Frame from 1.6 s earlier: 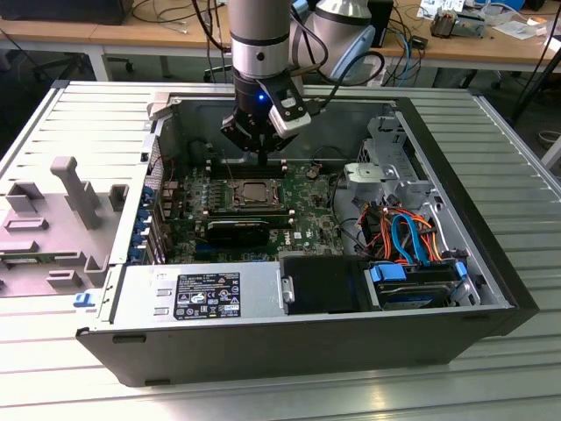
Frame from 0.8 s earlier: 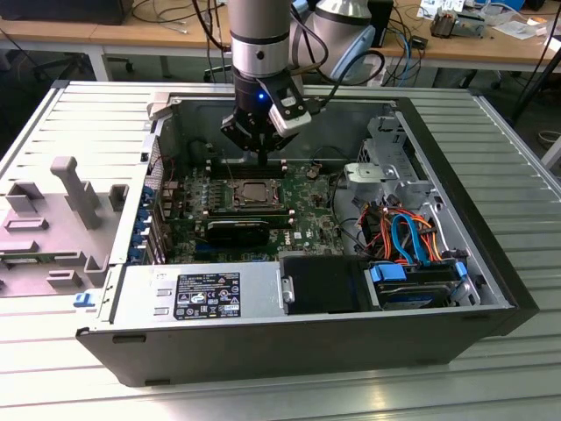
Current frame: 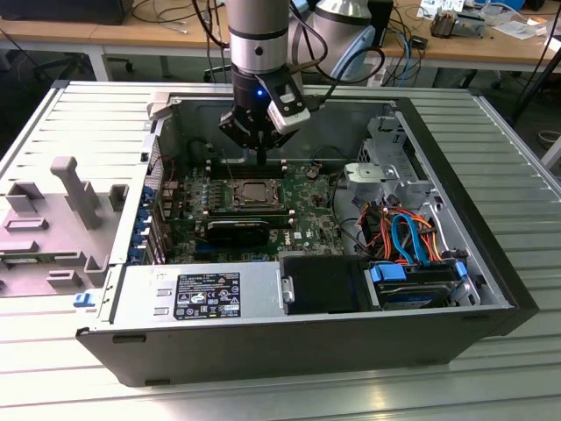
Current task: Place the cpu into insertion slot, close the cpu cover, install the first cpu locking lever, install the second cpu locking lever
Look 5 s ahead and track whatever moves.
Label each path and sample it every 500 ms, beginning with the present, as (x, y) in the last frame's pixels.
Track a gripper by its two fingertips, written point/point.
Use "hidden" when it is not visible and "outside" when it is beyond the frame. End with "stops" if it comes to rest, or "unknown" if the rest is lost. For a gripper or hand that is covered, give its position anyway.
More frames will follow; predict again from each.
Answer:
gripper: (262, 165)/(261, 165) (258, 165)/(258, 165) (254, 165)/(253, 165) (248, 166)/(248, 166) (244, 167)/(244, 167) (241, 167)/(240, 167) (235, 167)/(235, 167) (232, 167)/(232, 167) (229, 167)/(229, 167) (225, 167)/(225, 167) (223, 167)/(223, 167)

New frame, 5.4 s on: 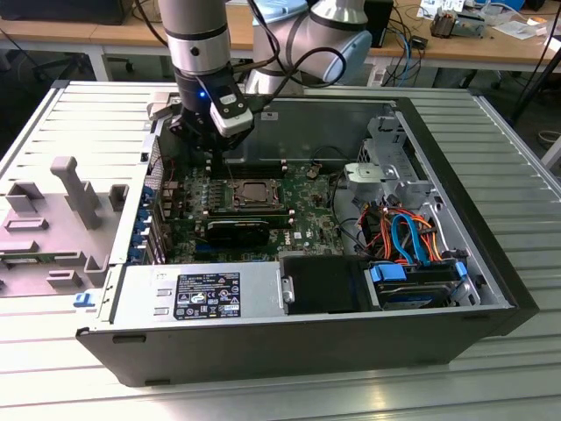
gripper: (221, 167)/(220, 167) (217, 167)/(217, 167) (217, 165)/(217, 165) (217, 160)/(217, 160) (217, 157)/(217, 157) (217, 155)/(217, 155) stops

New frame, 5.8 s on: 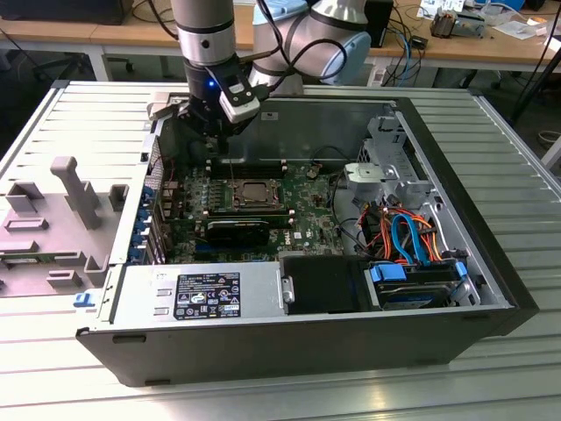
metal cpu locking lever: (231, 168) (232, 168) (233, 168) (233, 168) (233, 168) (234, 168) (236, 169) (245, 170) stops

